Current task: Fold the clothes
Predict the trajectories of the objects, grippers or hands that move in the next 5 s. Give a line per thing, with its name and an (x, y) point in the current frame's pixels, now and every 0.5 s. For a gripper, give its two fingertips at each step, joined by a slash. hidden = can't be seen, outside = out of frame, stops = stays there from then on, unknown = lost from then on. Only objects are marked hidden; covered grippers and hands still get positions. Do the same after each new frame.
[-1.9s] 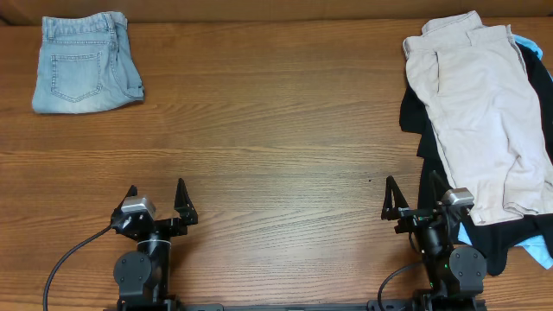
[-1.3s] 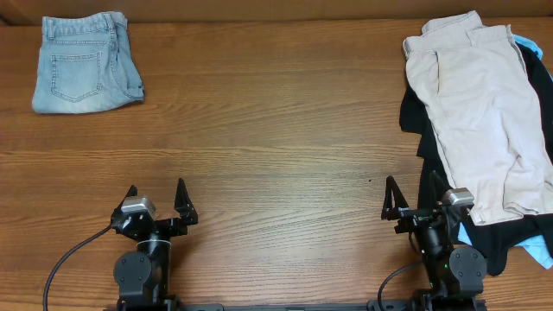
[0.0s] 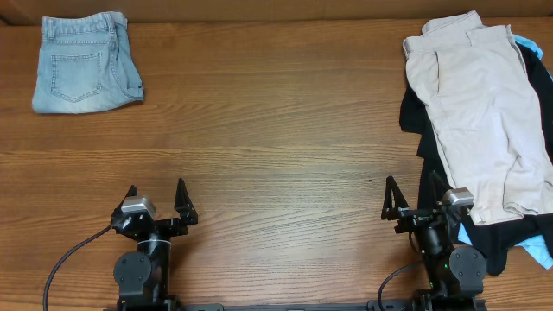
beige shorts: (482, 118) (482, 118) (482, 118) (482, 118) (482, 118) (482, 118) (482, 118) (482, 118) (482, 118) (482, 118) (452, 125)
robot's left gripper: (136, 187)/(180, 180) (136, 187)/(180, 180) (137, 187)/(181, 180) (143, 179)/(189, 178) (112, 156)/(168, 154) (127, 137)/(177, 133) (152, 132)/(196, 129) (153, 132)/(197, 128) (153, 131)/(196, 128) (153, 128)/(196, 125) (151, 120)/(195, 117)
robot's right gripper: (389, 178)/(431, 173) (389, 178)/(430, 173) (392, 175)/(435, 169) (401, 172)/(450, 160) (421, 108)/(480, 99) (396, 76)/(443, 72) (421, 106)/(453, 108) (427, 117)/(450, 118) (429, 126)/(444, 127) (437, 125)/(437, 125) (429, 113)/(429, 113)

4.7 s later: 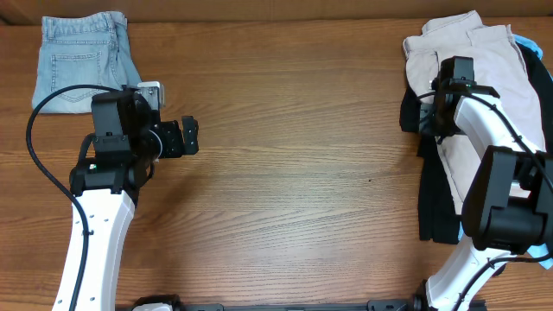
beige shorts: (482, 118) (432, 130) (380, 143) (346, 152) (346, 152) (346, 152) (346, 152) (338, 145) (329, 143) stops
robot's left gripper: (153, 127)/(196, 124) (151, 117)/(194, 114) (120, 121)/(164, 113) (149, 116)/(192, 118) (229, 129)/(262, 144) (230, 132)/(263, 150) (218, 113)/(252, 128) (203, 94)/(238, 104) (157, 26)/(203, 31) (142, 22)/(193, 25) (138, 28)/(188, 30)
robot's right gripper: (436, 128)/(436, 128) (392, 98)/(392, 98) (224, 182)/(238, 166) (295, 111)/(325, 106) (364, 86)/(396, 91) (365, 87)/(397, 91) (368, 95)/(401, 99) (364, 111)/(396, 115) (327, 137)/(353, 134) (296, 207)/(320, 199) (317, 231)/(342, 227)

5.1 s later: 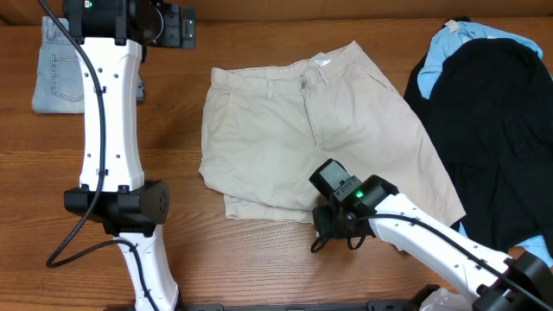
beige shorts: (327, 143) (327, 143) (328, 145) (335, 158) (334, 163) (334, 163) (334, 163) (334, 163) (334, 163) (333, 163) (307, 154)
robot's left gripper: (138, 30)/(188, 31) (138, 31)/(188, 30) (138, 30)/(188, 30) (138, 30)/(188, 29) (138, 30)/(188, 30) (139, 30)/(189, 30) (148, 36)/(196, 38) (249, 63)/(282, 85) (325, 93)/(346, 126) (315, 113)/(336, 142) (250, 102)/(283, 114)
robot's right gripper: (319, 230)/(344, 227) (315, 218)/(338, 215) (323, 213)/(334, 211) (344, 236)/(347, 236) (333, 248)/(347, 246) (297, 248)/(314, 241) (297, 226)/(317, 219) (379, 113)/(407, 123) (417, 107)/(445, 121) stops

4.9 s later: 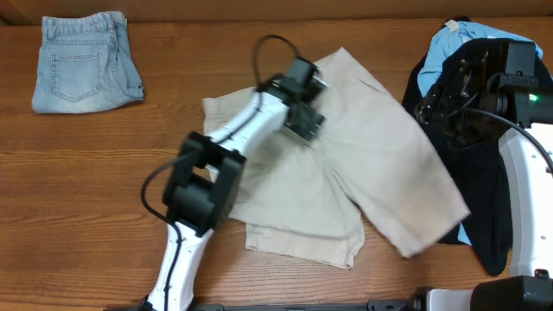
beige shorts: (328, 160) (247, 140) (242, 145) (242, 145) (242, 145) (243, 145) (251, 143) (264, 139) stops
robot's left gripper: (277, 105)/(308, 123) (181, 114)/(216, 110) (173, 104)/(211, 97) (171, 71)/(212, 66) (172, 70)/(213, 68) (172, 70)/(213, 68) (170, 70)/(212, 68) (163, 74)/(205, 75) (124, 67)/(176, 63) (103, 144)/(155, 122) (131, 205)/(158, 177)
robot's right gripper: (416, 109)/(445, 123) (394, 114)/(424, 125) (326, 187)/(353, 189) (312, 207)/(333, 203) (318, 205)/(331, 201) (321, 201)/(323, 200) (355, 189)/(355, 189) (396, 156)/(401, 158) (408, 108)/(429, 114) (380, 168)/(412, 175) (362, 175)/(399, 191)

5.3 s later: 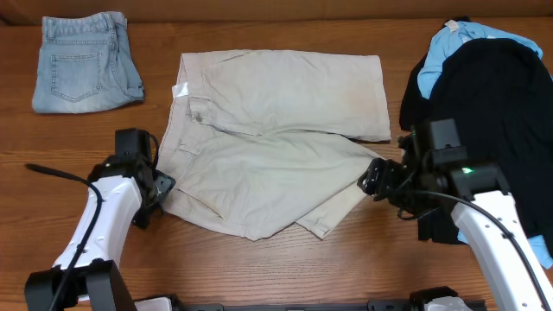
beige shorts: (268, 139) (268, 139) (270, 140) (271, 140) (273, 141) (271, 128) (271, 127) (271, 125) (263, 120) (260, 114) (263, 111)
robot's left gripper: (144, 216)/(160, 190) (153, 202)/(158, 193) (155, 197)/(156, 196) (155, 197)/(156, 196) (163, 198)/(163, 197) (137, 159)/(138, 158) (132, 168)/(133, 167) (128, 139)/(129, 138) (135, 101)/(136, 101) (147, 81)/(150, 80) (133, 80)/(165, 63)
robot's right gripper: (357, 185)/(387, 197) (337, 203)/(367, 211) (319, 221)/(342, 223) (318, 230)/(332, 230) (342, 226)/(342, 226) (384, 171)/(384, 171) (406, 161)/(406, 161) (390, 105)/(390, 105) (368, 72)/(369, 72) (364, 64)/(364, 64) (352, 43)/(376, 51)

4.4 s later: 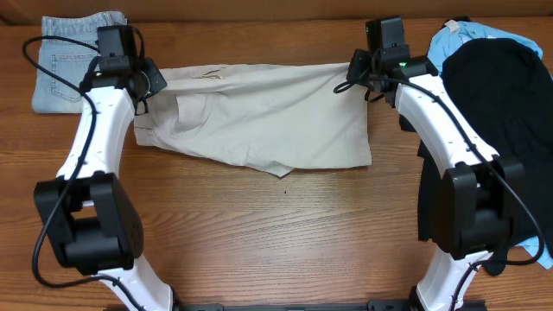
beige shorts: (259, 115) (264, 111) (262, 111) (261, 111) (266, 115) (276, 123) (285, 130) stops
robot's left gripper: (144, 82)/(146, 81) (140, 76)/(158, 66) (134, 113)/(172, 97) (135, 130)/(177, 118) (137, 132)/(178, 119) (142, 136)/(182, 124) (148, 115)/(189, 110) (159, 95)/(196, 101) (158, 100)/(193, 106) (164, 115)/(197, 119) (164, 114)/(197, 118)
robot's right gripper: (365, 67)/(365, 67) (359, 46)/(366, 48) (350, 83)/(388, 93) (350, 133)/(380, 140) (361, 154)/(361, 154) (388, 165)/(392, 166) (376, 136)/(407, 145) (365, 125)/(394, 132) (363, 128)/(392, 134) (367, 134)/(385, 137) (374, 141)/(374, 141)

